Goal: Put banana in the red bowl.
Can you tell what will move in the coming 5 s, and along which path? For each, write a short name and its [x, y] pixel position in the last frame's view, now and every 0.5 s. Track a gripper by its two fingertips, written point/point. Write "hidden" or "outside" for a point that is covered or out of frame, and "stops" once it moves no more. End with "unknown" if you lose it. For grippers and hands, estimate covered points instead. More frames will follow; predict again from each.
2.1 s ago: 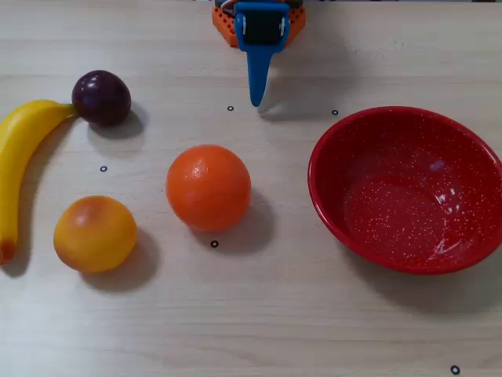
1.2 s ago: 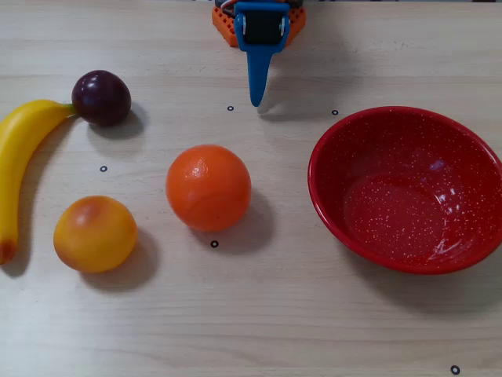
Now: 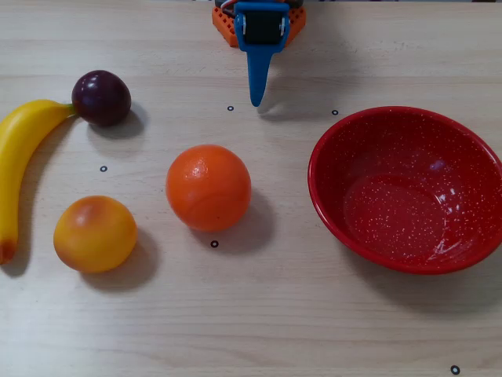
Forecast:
blue robot gripper: [257, 104]/[256, 106] [251, 99]/[249, 101] [232, 82]/[230, 83] [197, 77]/[194, 78] [146, 88]/[140, 89] [97, 96]/[83, 99] [45, 93]/[16, 105] [25, 93]/[0, 103] [37, 118]/[0, 124] [40, 145]/[0, 150] [33, 160]/[0, 163]

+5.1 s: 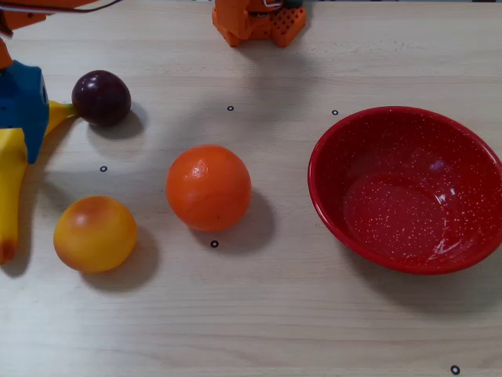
yellow banana: [19, 163] [19, 163] [19, 163] [18, 165] [21, 164] [27, 160] [27, 155] [19, 144] [17, 120] [23, 93] [57, 71]
blue robot gripper: [31, 163]/[0, 166] [31, 171]/[0, 174] [31, 175]/[0, 178] [30, 176]/[0, 179] [36, 171]/[0, 175] [45, 164]/[0, 170] [45, 160]/[1, 165] [35, 148]/[0, 154] [31, 124]/[0, 131] [35, 92]/[0, 102] [64, 60]/[15, 75]

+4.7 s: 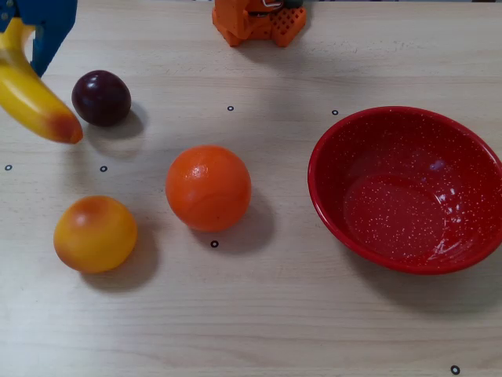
yellow banana: [27, 82] [76, 63] [135, 39] [201, 23] [275, 20] [323, 39] [345, 81] [370, 135] [391, 149] [412, 162] [425, 172]
blue robot gripper: [38, 78]/[0, 90] [81, 48]/[25, 65] [131, 22]/[83, 41] [195, 7]/[172, 29] [281, 9]/[295, 32] [332, 30]/[373, 55] [355, 71]/[402, 101] [377, 121]/[428, 157] [377, 134]/[436, 169] [377, 148]/[443, 182] [383, 160]/[439, 186]

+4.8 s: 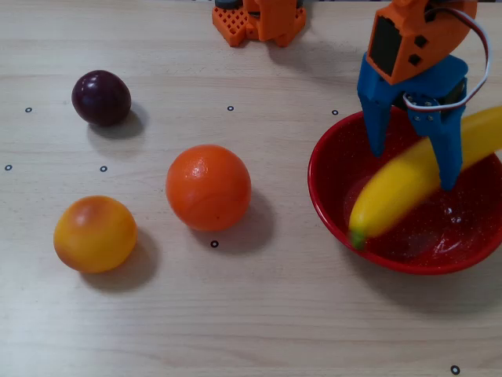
blue robot gripper: [377, 156]/[448, 189] [391, 167]/[425, 182] [383, 161]/[395, 165] [346, 131]/[354, 134] [308, 101]/[313, 103] [281, 88]/[283, 90] [269, 101]/[270, 104] [260, 111]/[260, 114] [260, 107]/[259, 108] stops

